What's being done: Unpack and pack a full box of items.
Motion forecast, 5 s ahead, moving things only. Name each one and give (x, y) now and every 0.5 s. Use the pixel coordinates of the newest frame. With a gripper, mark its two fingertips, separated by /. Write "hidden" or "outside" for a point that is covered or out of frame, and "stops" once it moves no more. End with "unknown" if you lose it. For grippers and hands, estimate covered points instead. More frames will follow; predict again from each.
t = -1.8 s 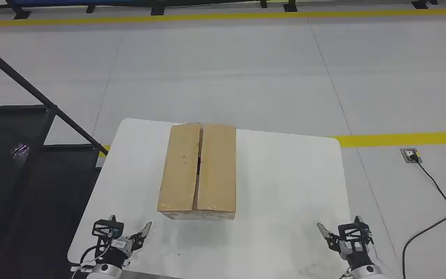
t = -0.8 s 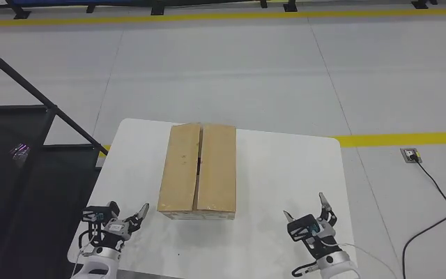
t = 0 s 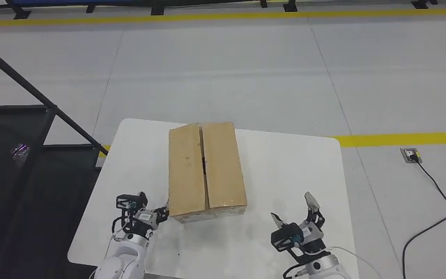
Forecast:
cardboard box: (206, 172) (210, 173) (213, 172) (216, 172) (219, 170) (223, 168) (226, 166) stops
robot's left gripper: (140, 194)/(177, 198) (149, 195)/(185, 201) (158, 194)/(194, 204) (175, 195)/(210, 212) (185, 198)/(218, 222) (199, 195)/(231, 222) (209, 192)/(241, 222) (162, 195)/(200, 218) (127, 196)/(168, 210) (118, 174)/(157, 178) (122, 160)/(160, 164)
robot's right gripper: (269, 215)/(311, 192) (264, 210)/(305, 187) (261, 213)/(302, 189) (261, 214)/(301, 190) (262, 214)/(303, 191) (268, 217)/(310, 196) (271, 218)/(315, 198) (257, 222)/(294, 196) (248, 225)/(279, 194) (235, 224)/(265, 196) (237, 214)/(277, 195)

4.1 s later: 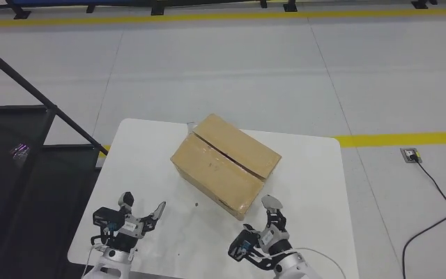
cardboard box: (226, 166) (226, 165) (227, 165) (229, 164) (232, 165) (235, 167) stops
clear tape strip: (191, 128) (190, 129) (190, 129) (188, 131) (187, 137) (186, 142) (186, 144) (181, 144) (173, 153) (168, 165) (167, 167)
robot's left gripper: (125, 193)/(166, 204) (119, 171)/(158, 174) (123, 159)/(161, 162) (139, 153)/(174, 160) (155, 156)/(189, 167) (155, 163)/(189, 176) (158, 151)/(191, 160) (166, 141)/(199, 152) (147, 146)/(183, 154) (137, 163)/(173, 169) (125, 173)/(161, 177)
robot's right gripper: (243, 227)/(270, 194) (234, 222)/(268, 197) (240, 213)/(280, 195) (255, 206)/(300, 195) (254, 211)/(301, 193) (253, 208)/(298, 189) (260, 212)/(306, 194) (264, 216)/(312, 200) (259, 209)/(306, 191) (257, 208)/(304, 188) (256, 209)/(301, 188)

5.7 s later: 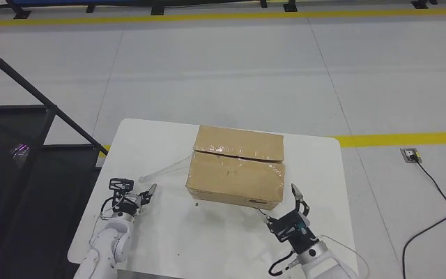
cardboard box: (236, 167) (236, 167) (236, 167) (236, 167) (236, 167) (235, 171) (234, 177) (235, 176) (235, 175) (236, 172) (236, 169)
robot's left gripper: (122, 181)/(157, 185) (133, 179)/(168, 193) (138, 184)/(173, 204) (134, 177)/(168, 194) (138, 177)/(171, 194) (141, 171)/(175, 187) (161, 182)/(192, 207) stops
robot's right gripper: (252, 211)/(294, 183) (263, 191)/(298, 168) (268, 187)/(297, 164) (279, 175)/(292, 163) (283, 176)/(282, 163) (272, 229)/(267, 195) (272, 257)/(267, 217) (284, 202)/(273, 180) (273, 176)/(266, 175) (275, 147)/(269, 160) (275, 108)/(273, 125)

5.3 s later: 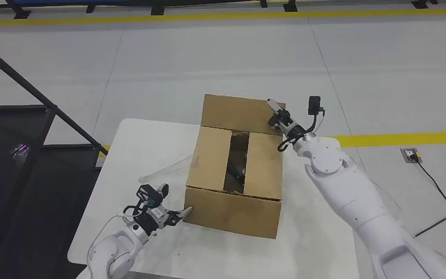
robot's left gripper: (164, 184)/(194, 209) (164, 185)/(194, 210) (142, 182)/(177, 203) (140, 187)/(175, 207) (149, 180)/(185, 204) (166, 167)/(200, 192) (170, 158)/(204, 180) (144, 157)/(182, 174) (122, 166)/(159, 175) (128, 171)/(163, 180) (117, 163)/(156, 175)
robot's right gripper: (269, 99)/(273, 118) (262, 100)/(269, 119) (229, 134)/(237, 146) (215, 144)/(228, 158) (212, 135)/(221, 149) (209, 131)/(212, 146) (205, 132)/(207, 146) (214, 134)/(213, 144) (229, 156)/(227, 152) (234, 162)/(232, 158) (240, 164)/(237, 157)

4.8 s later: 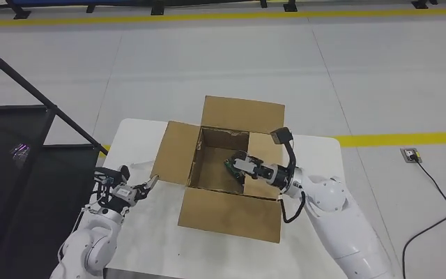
robot's left gripper: (123, 167)/(160, 177) (117, 157)/(160, 174) (184, 154)/(218, 185) (197, 156)/(228, 183) (226, 161)/(254, 176) (243, 171)/(267, 177) (254, 168)/(275, 174) (273, 166)/(297, 179) (289, 172)/(317, 186) (293, 172)/(322, 185) (284, 142)/(311, 158)
robot's right gripper: (236, 163)/(233, 158) (247, 159)/(243, 154) (286, 159)/(277, 151) (293, 161)/(283, 154) (305, 162)/(292, 151) (312, 168)/(300, 157) (318, 167)/(304, 156) (367, 164)/(343, 155) (391, 168)/(366, 165) (392, 163)/(372, 161) (354, 138)/(363, 134)

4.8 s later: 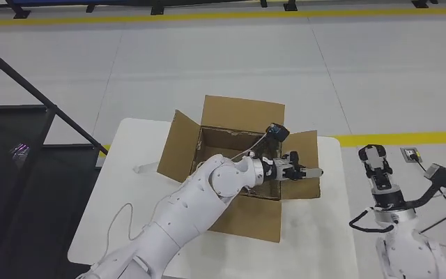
silver cylindrical metal part: (250, 158) (250, 158) (250, 158) (250, 158) (248, 154) (246, 149) (306, 128) (332, 151) (332, 162) (329, 167) (327, 169)
robot's left gripper: (295, 157)/(324, 174) (239, 129)/(264, 144) (152, 139)/(166, 145) (149, 148)/(160, 153) stops
robot's right gripper: (370, 148)/(370, 146) (314, 130)/(336, 121) (230, 162)/(261, 140) (229, 168)/(260, 153) (234, 162)/(259, 152) (239, 149)/(247, 146) (297, 120)/(309, 119) (337, 147)/(348, 149) (327, 163)/(337, 164) (319, 165)/(338, 167) (333, 135)/(377, 144)

